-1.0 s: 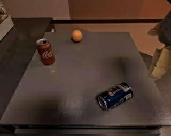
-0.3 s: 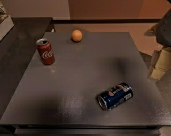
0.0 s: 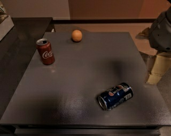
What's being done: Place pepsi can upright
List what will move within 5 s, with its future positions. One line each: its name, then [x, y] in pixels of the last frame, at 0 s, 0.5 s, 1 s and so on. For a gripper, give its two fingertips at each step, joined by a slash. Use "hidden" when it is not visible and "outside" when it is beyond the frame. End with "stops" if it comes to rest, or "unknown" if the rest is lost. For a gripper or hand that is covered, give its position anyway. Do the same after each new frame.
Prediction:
blue pepsi can: [115, 96] [115, 96] [115, 96] [115, 96] [115, 96] [116, 97] [116, 98] [116, 96] [117, 88] [116, 75] [114, 71]
robot gripper: [147, 86]/[136, 37] [140, 99]/[121, 46] [133, 112]/[107, 58] [131, 115]/[104, 65] [129, 119]/[100, 71] [125, 120]/[98, 78] [119, 116]/[101, 85] [114, 110]/[103, 88] [113, 100]/[103, 80] [110, 84]/[106, 66] [106, 75]/[107, 60]

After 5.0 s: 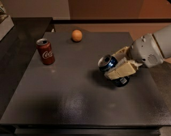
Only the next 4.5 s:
blue pepsi can: [114, 71] [111, 68] [109, 65] [113, 65] [116, 67] [118, 70] [120, 73] [120, 74] stops
robot gripper: [106, 75]/[107, 60] [104, 71]/[108, 57] [104, 67]/[110, 53] [108, 67]/[114, 54] [111, 70]/[117, 56] [113, 73]/[119, 59] [115, 76]/[121, 62] [116, 77]/[121, 63] stops

